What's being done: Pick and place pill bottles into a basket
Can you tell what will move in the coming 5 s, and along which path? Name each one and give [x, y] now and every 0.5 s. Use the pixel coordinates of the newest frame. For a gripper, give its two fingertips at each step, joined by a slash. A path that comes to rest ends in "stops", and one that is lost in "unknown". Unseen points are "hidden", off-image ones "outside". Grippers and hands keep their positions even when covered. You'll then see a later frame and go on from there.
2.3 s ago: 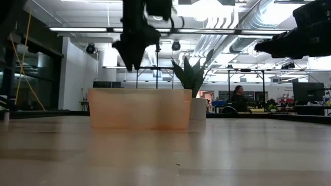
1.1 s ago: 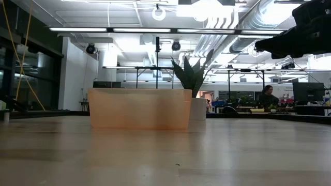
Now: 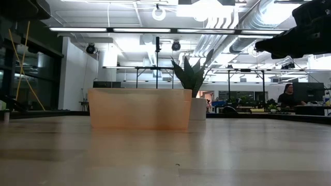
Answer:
blue pill bottle: hidden hidden hidden hidden hidden [58, 54] [129, 59] [139, 71] [137, 88] [136, 101] [135, 107]
robot's left gripper: outside outside outside outside outside [81, 49]/[62, 44] [132, 66]/[125, 65] [139, 66]/[135, 63] [138, 82]/[133, 82] [136, 99]/[130, 99] [110, 81]/[106, 79]

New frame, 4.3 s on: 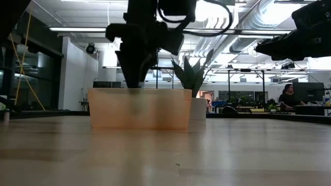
blue pill bottle: [137, 99] [136, 105] [135, 111] stops
robot's left gripper: [138, 94]/[133, 93] [125, 95]/[119, 95] [66, 57]/[61, 51] outside outside outside outside outside outside outside outside

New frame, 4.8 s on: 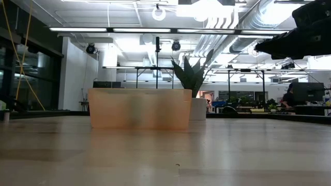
yellow pill bottle: hidden hidden hidden hidden [24, 73] [85, 69] [104, 69] [117, 65] [119, 78] [118, 95] [118, 105]
robot's left gripper: outside outside outside outside outside [96, 69]/[92, 63] [106, 72]/[104, 66] [120, 66]/[118, 60] [121, 80]/[119, 76] [116, 100]/[114, 98] [121, 105]/[119, 104]

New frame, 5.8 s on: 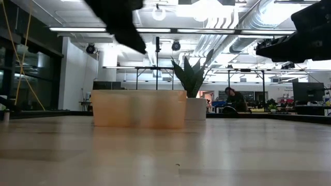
robot's left gripper: [148, 52]/[149, 47] [105, 33]/[100, 25] [84, 25]/[83, 24] [85, 24]/[84, 23] [88, 45]/[87, 44] [87, 49]/[86, 48] [83, 43]/[82, 43] [86, 46]/[80, 43] stops
robot's right gripper: [257, 53]/[257, 53] [257, 52]/[256, 52] [257, 46]/[256, 46] [255, 34]/[255, 34] [257, 34]/[257, 34] [251, 50]/[251, 50] [253, 46]/[253, 46] stops

